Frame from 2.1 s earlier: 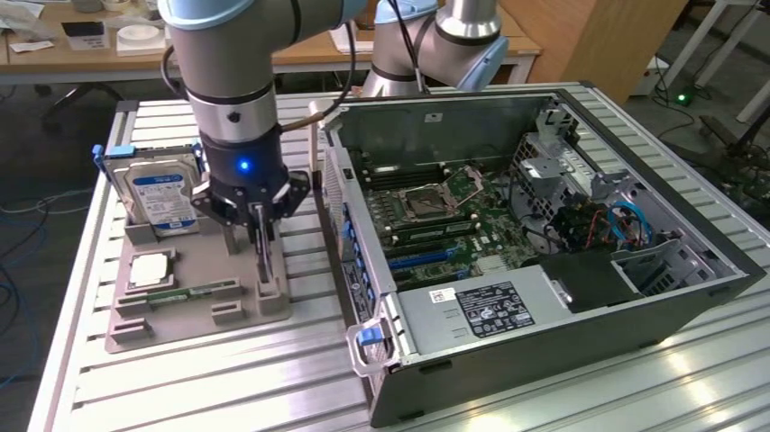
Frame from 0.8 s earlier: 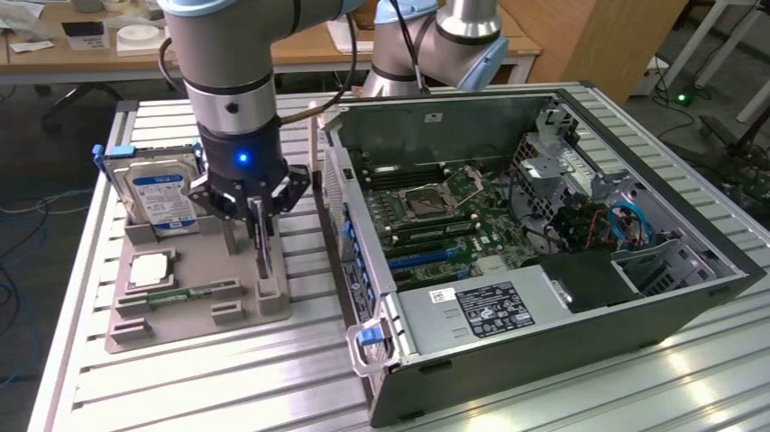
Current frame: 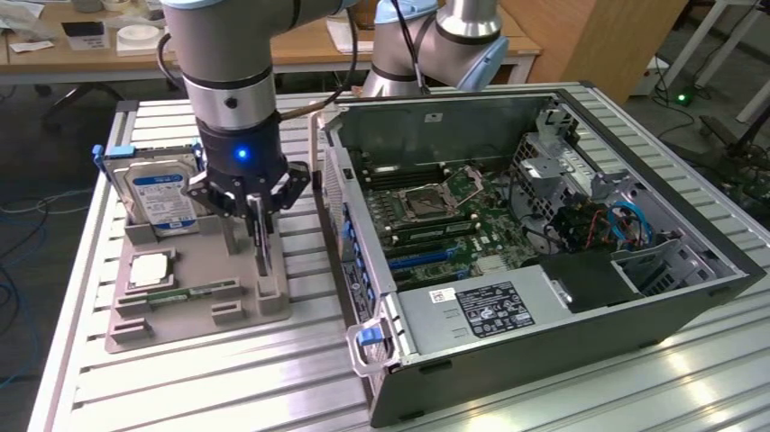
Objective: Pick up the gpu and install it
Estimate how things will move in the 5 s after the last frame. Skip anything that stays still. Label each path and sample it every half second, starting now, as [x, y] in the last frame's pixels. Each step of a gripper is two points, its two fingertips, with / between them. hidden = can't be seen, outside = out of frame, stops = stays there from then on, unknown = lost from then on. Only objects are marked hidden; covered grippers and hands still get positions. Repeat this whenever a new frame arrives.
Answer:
graphics card: [261, 224] [260, 223] [260, 221] [259, 217] [259, 214] [257, 209] [256, 205] [256, 200] [255, 195] [254, 189] [254, 184]
gripper: [268, 229]/[254, 231] [268, 228]/[253, 230] [268, 226]/[253, 228] [267, 224]/[253, 226] [267, 221]/[252, 223] [266, 218]/[251, 220] [265, 214]/[250, 216] [265, 209]/[250, 211] [264, 206]/[249, 207] [264, 201]/[248, 203] [263, 197]/[247, 198]

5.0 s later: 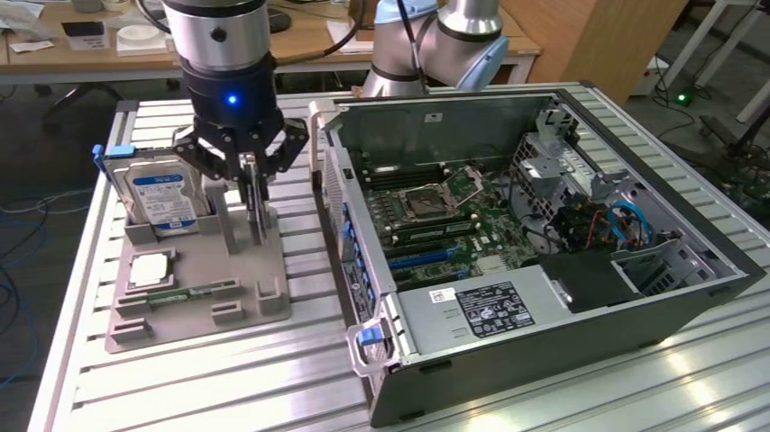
graphics card: [254, 184] [253, 178] [252, 172] [251, 165] [250, 158] [249, 151] [248, 143] [246, 135] [245, 127] [244, 120] [243, 111]
gripper: [263, 197]/[247, 198] [262, 191]/[246, 193] [261, 186]/[245, 188] [260, 181]/[244, 183] [259, 176]/[243, 178] [259, 169]/[242, 171] [257, 162]/[240, 164] [256, 156]/[239, 157] [255, 148]/[238, 150] [254, 141]/[236, 142] [253, 134]/[235, 136]

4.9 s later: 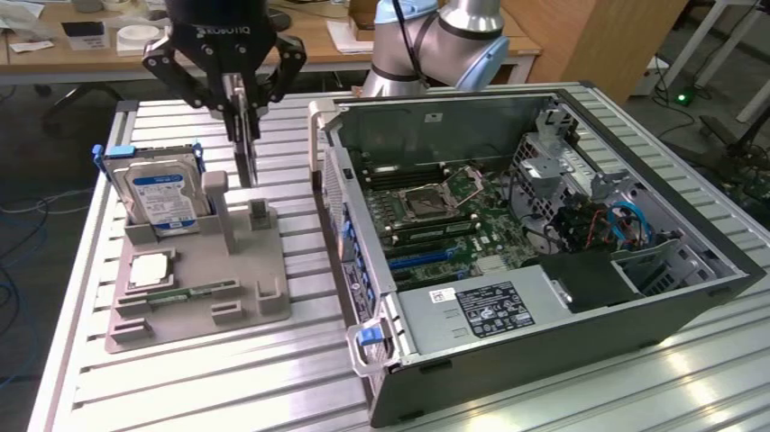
graphics card: [243, 113] [241, 106] [241, 103] [241, 103] [242, 103] [243, 103] [245, 103] [246, 103] [249, 103] stops

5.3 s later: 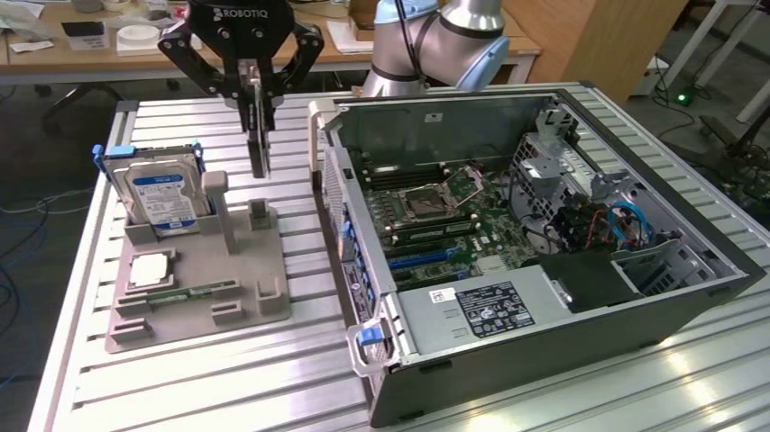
graphics card: [256, 102] [258, 102] [260, 102] [262, 102] [265, 102] [267, 102] [269, 102] [274, 102] [278, 102] [282, 101] [286, 101]
gripper: [267, 127]/[249, 128] [269, 127]/[251, 128] [271, 127]/[253, 128] [273, 127]/[255, 128] [275, 126]/[256, 127] [276, 126]/[258, 127] [280, 126]/[262, 127] [283, 126]/[265, 127] [287, 126]/[269, 126] [290, 125]/[273, 126] [295, 125]/[277, 126]

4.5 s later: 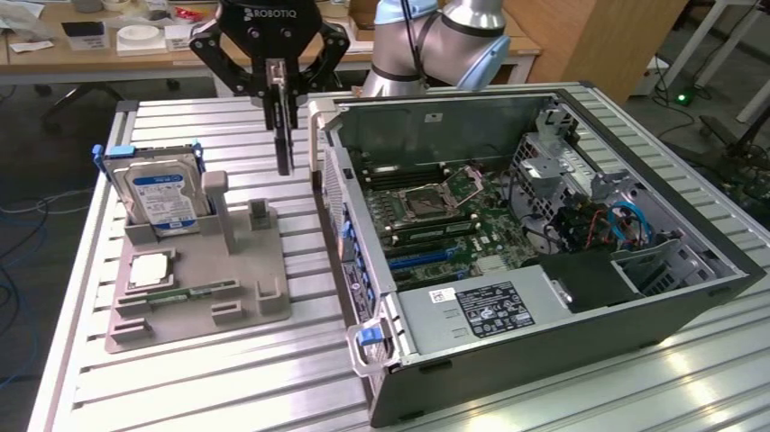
graphics card: [282, 101] [286, 101] [291, 101] [296, 101] [300, 100] [303, 100] [306, 100] [311, 100] [316, 100] [321, 99] [326, 99]
gripper: [290, 125]/[273, 126] [295, 125]/[277, 126] [300, 125]/[282, 125] [304, 124]/[286, 125] [307, 124]/[290, 125] [310, 124]/[293, 125] [313, 123]/[296, 124] [317, 123]/[300, 124] [322, 123]/[305, 124] [326, 122]/[309, 123] [331, 122]/[314, 123]

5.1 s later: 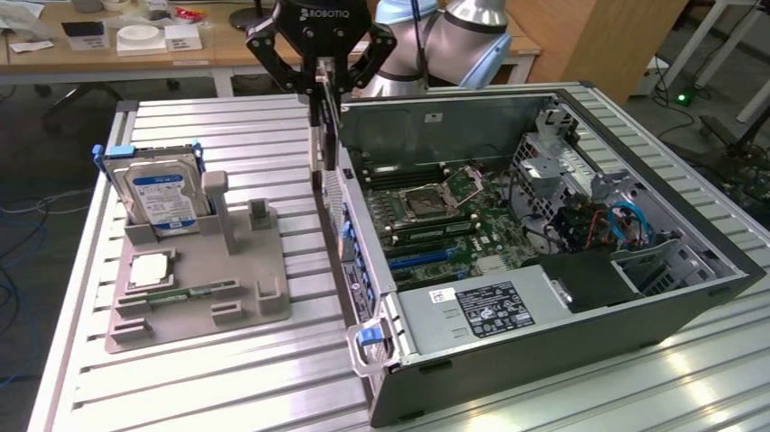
graphics card: [327, 98] [333, 98] [338, 98] [343, 98] [349, 98] [355, 98] [361, 98] [367, 98] [373, 97] [378, 97] [384, 97]
gripper: [333, 122]/[316, 123] [337, 122]/[321, 122] [342, 121]/[326, 122] [347, 121]/[331, 122] [352, 121]/[336, 121] [357, 120]/[340, 121] [362, 120]/[345, 121] [368, 119]/[352, 120] [373, 119]/[357, 120] [378, 118]/[362, 119] [383, 118]/[367, 119]

